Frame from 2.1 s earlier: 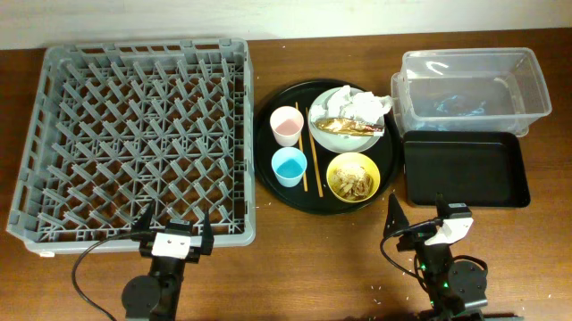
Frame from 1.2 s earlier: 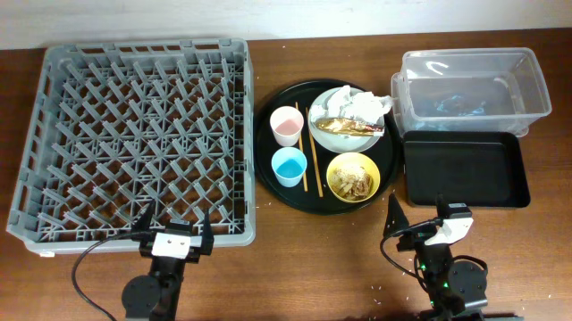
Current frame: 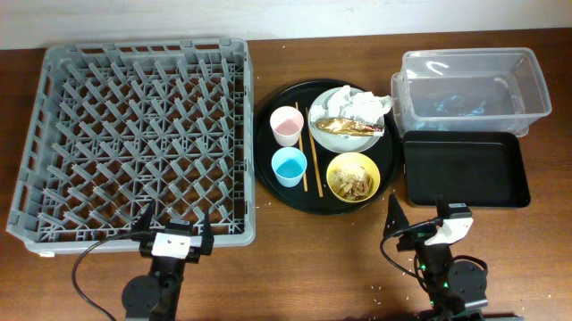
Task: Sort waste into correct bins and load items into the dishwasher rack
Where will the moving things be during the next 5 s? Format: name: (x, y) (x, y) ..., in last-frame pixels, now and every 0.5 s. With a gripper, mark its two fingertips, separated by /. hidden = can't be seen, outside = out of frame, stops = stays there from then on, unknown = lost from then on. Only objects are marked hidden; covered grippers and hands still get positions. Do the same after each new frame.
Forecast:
robot's left gripper: (155, 201)/(204, 208) (155, 201)/(204, 208) (157, 200)/(206, 209) (146, 191)/(202, 201) (137, 135)/(197, 154) (161, 113)/(209, 128) (180, 128)/(222, 139) stops
robot's right gripper: (393, 195)/(435, 193) (393, 195)/(435, 193) (392, 193)/(435, 188) (396, 196)/(448, 182) (387, 155)/(437, 130) (355, 109)/(395, 90) (328, 114)/(360, 97) (337, 140)/(350, 132) (334, 106)/(362, 100) (339, 114)/(358, 127) (335, 116)/(360, 134)

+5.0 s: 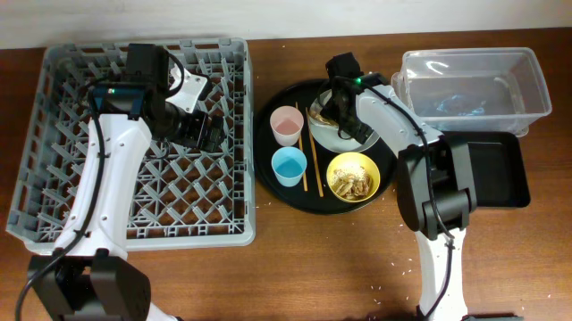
gold foil wrapper: (341, 119) (344, 124) (340, 125) (338, 123) (351, 116) (400, 88) (435, 88) (444, 89) (450, 87) stops
crumpled white napkin: (353, 104) (351, 102) (345, 105) (344, 105) (344, 105) (344, 105) (344, 105) (343, 107) (343, 107) (343, 106) (378, 102)
robot's right gripper: (335, 116)/(360, 134) (346, 125)/(347, 125) (346, 118)/(347, 118) (327, 97)/(358, 118) (341, 122)/(347, 127) (369, 91)/(369, 91) (447, 62)/(465, 85) (337, 61)/(374, 65) (328, 117)/(357, 108) (342, 112)/(342, 112) (448, 67)/(459, 75)

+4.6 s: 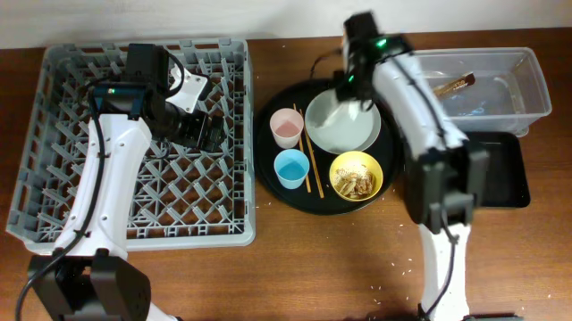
crumpled white napkin: (343, 105) (387, 102) (431, 98) (440, 97) stops
yellow bowl: (356, 177) (356, 177) (356, 177) (356, 179) (382, 178) (412, 173) (434, 167) (455, 161) (461, 159) (450, 164) (441, 157)
food scraps: (355, 181) (355, 181) (355, 181) (355, 184) (382, 184) (413, 184) (434, 186) (456, 188) stops
robot's right gripper: (352, 89)/(352, 89) (432, 64)/(466, 84) (345, 116)/(385, 120) (323, 179)/(335, 182) (344, 161)/(344, 161) (390, 163)/(390, 163) (447, 140)/(449, 140) (439, 136)/(445, 138) (421, 156)/(437, 155) (434, 161)/(434, 161) (424, 141)/(424, 141)

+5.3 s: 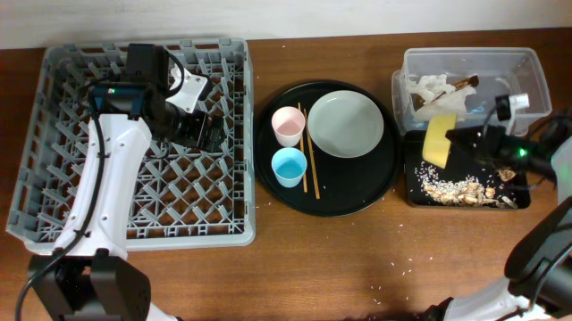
yellow bowl: (440, 140) (442, 144) (438, 144) (377, 146) (363, 176) stops
blue cup: (289, 167) (289, 167) (289, 167) (289, 167) (289, 167) (289, 167) (288, 167) (284, 111) (261, 103) (254, 112) (227, 121)
robot's left gripper: (181, 128)/(223, 139) (181, 128)/(223, 139) (181, 128)/(223, 139) (181, 128)/(223, 139) (181, 128)/(223, 139) (183, 128)/(224, 138) (196, 128)/(231, 137) (265, 110)/(268, 115) (264, 109)/(262, 109) (266, 109)/(264, 109) (218, 107)/(234, 106)
robot's right gripper: (447, 134)/(447, 134) (457, 140)/(456, 140) (475, 136)/(475, 136) (351, 145)/(351, 145) (340, 177)/(341, 177) (308, 146)/(329, 143) (303, 168)/(303, 168) (303, 110)/(303, 110) (275, 105)/(275, 105) (268, 117)/(268, 117) (322, 103)/(339, 120)

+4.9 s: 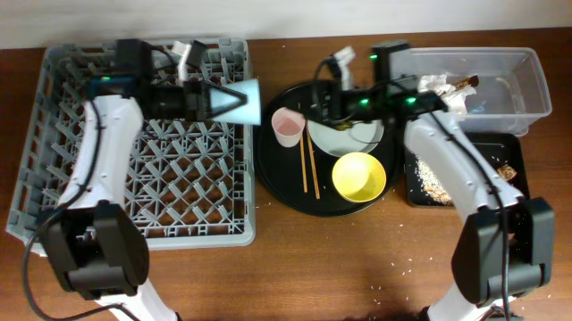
blue cup: (236, 102) (217, 158) (225, 184) stops
pink cup: (288, 126) (288, 126) (288, 126) (288, 126) (284, 127) (268, 115) (252, 103) (238, 99) (226, 120) (222, 136) (222, 144)
robot's left gripper: (244, 99)/(246, 99) (205, 168)/(234, 172) (209, 177)/(241, 180) (183, 115)/(223, 116) (179, 111)/(220, 111) (247, 109)/(257, 109) (251, 103)/(248, 100) (250, 102)/(248, 100) (200, 121)/(222, 119) (196, 133)/(235, 139) (282, 123)/(318, 129)
robot's right gripper: (291, 105)/(307, 114) (323, 133)/(345, 146) (304, 141)/(330, 146) (296, 119)/(317, 122) (302, 138)/(303, 138) (275, 100)/(275, 100) (256, 102)/(257, 101) (250, 101)/(265, 101) (317, 106)/(335, 116) (324, 119)/(346, 127) (394, 122)/(425, 134)

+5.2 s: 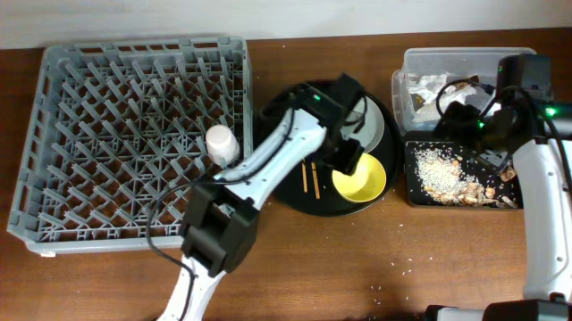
yellow bowl: (359, 177) (359, 178) (221, 37) (201, 44) (201, 52) (214, 72) (221, 94) stops
grey plate: (345, 124) (347, 124) (347, 124) (347, 124) (347, 124) (347, 124) (347, 124) (347, 124) (347, 124) (348, 123) (356, 137)
robot's left gripper: (328, 160)/(354, 169) (338, 172)/(338, 172) (195, 41)/(195, 41) (167, 29)/(167, 29) (194, 48)/(194, 48) (207, 54)/(219, 61) (232, 59)/(258, 73) (283, 95)/(317, 106) (302, 127)/(323, 130) (314, 135)/(328, 137) (319, 139)/(326, 140)

